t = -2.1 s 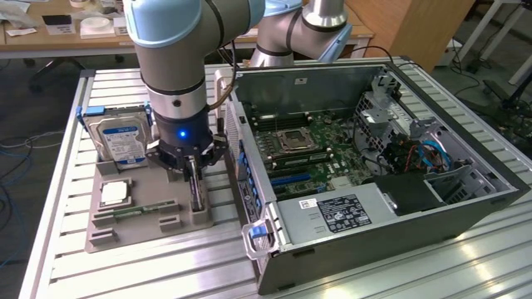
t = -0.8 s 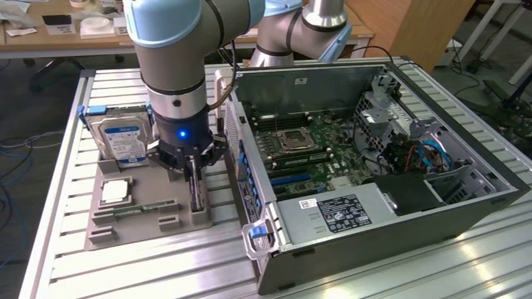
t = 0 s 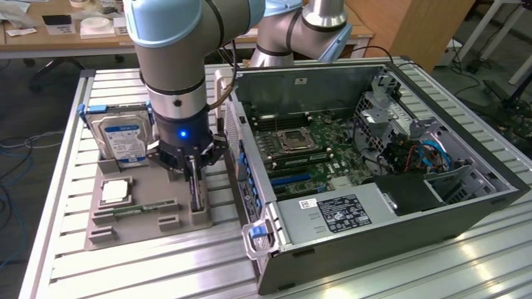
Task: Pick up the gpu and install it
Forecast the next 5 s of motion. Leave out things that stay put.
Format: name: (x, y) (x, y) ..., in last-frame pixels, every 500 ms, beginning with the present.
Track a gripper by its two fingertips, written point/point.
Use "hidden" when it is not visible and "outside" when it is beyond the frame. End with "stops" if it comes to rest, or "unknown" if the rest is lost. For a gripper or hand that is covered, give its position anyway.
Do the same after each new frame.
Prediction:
graphics card: (194, 180) (194, 179) (194, 179) (194, 178) (194, 174) (193, 168) (191, 163) (190, 155) (189, 147) (188, 138) (187, 129)
gripper: (198, 177)/(189, 178) (198, 177)/(189, 178) (198, 177)/(189, 178) (197, 174)/(188, 175) (197, 169)/(187, 170) (196, 165)/(187, 166) (195, 158)/(186, 159) (195, 150)/(184, 151) (194, 143)/(183, 144) (193, 134)/(182, 135) (192, 125)/(181, 127)

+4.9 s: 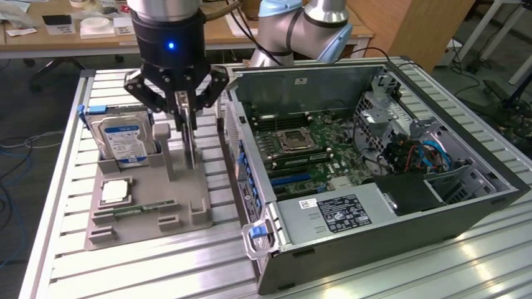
graphics card: (187, 130) (186, 124) (185, 117) (185, 110) (184, 104) (184, 102) (188, 100) (196, 97) (207, 96) (219, 94) (233, 92)
gripper: (192, 127)/(181, 128) (191, 117)/(179, 118) (190, 108)/(178, 109) (189, 102)/(177, 103) (189, 100)/(177, 101) (189, 99)/(177, 101) (193, 98)/(181, 99) (200, 95)/(188, 96) (211, 94)/(199, 95) (222, 93)/(210, 94) (235, 91)/(223, 92)

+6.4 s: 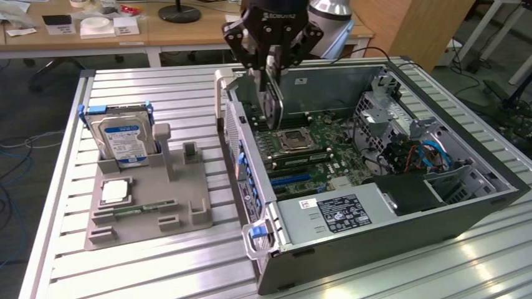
graphics card: (271, 88) (284, 87) (296, 86) (309, 85) (320, 84) (331, 83) (341, 82) (351, 81) (358, 80) (366, 79) (372, 77)
gripper: (272, 88)/(261, 89) (285, 87)/(275, 88) (299, 86)/(289, 86) (311, 85)/(301, 85) (322, 83)/(312, 84) (333, 82)/(323, 83) (343, 82)/(334, 82) (352, 81)/(343, 81) (361, 80)/(352, 81) (369, 79)/(360, 80) (376, 79)/(368, 79)

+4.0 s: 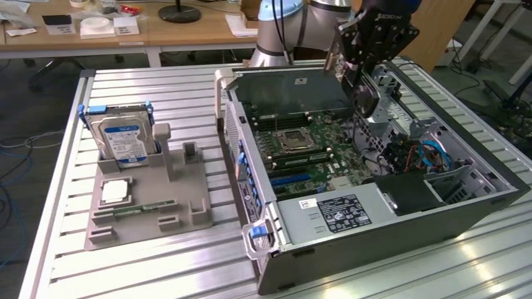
graphics card: (358, 80) (366, 79) (372, 77) (378, 76) stops
gripper: (361, 80)/(352, 81) (369, 79)/(360, 80) (376, 79)/(368, 79) (383, 78)/(375, 79) (387, 78)/(379, 78) stops

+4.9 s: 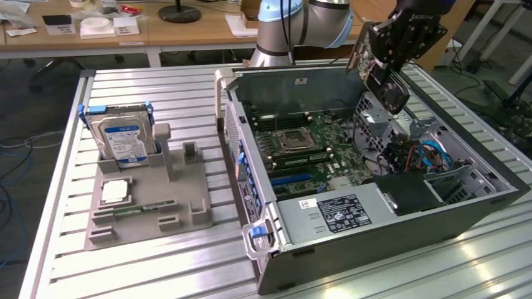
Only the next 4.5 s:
graphics card: (382, 76) (381, 76) (379, 77) (378, 77) (377, 78) (375, 78) (374, 78) stops

